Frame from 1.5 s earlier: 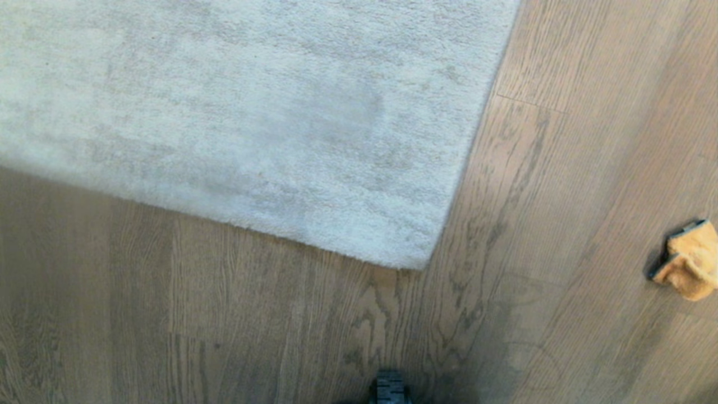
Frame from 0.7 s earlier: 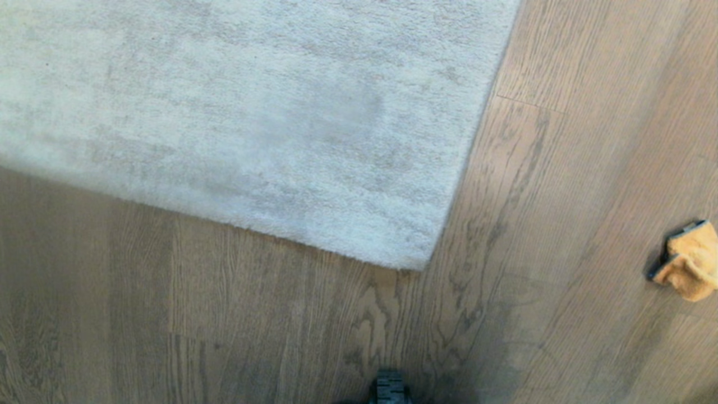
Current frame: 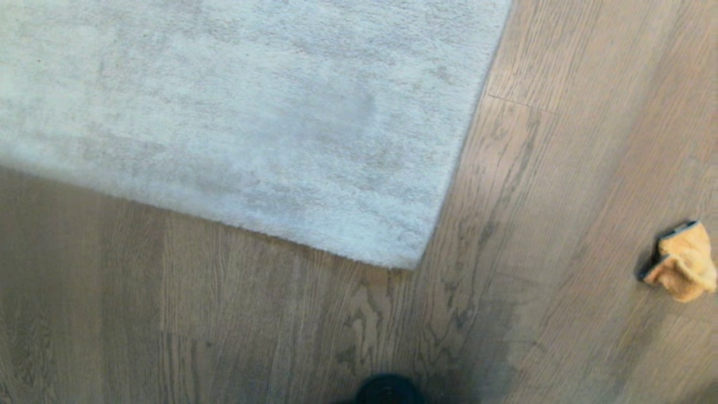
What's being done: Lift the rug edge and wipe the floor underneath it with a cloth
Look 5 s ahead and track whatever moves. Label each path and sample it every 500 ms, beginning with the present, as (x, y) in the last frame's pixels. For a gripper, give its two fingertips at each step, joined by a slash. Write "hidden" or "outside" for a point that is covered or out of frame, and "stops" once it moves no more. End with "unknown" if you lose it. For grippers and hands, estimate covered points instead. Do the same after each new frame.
robot's left gripper: outside outside outside outside outside outside (129, 390)/(130, 391) (227, 316)/(228, 316) (303, 262)/(305, 262) (330, 294)/(331, 294) (317, 331)/(319, 331)

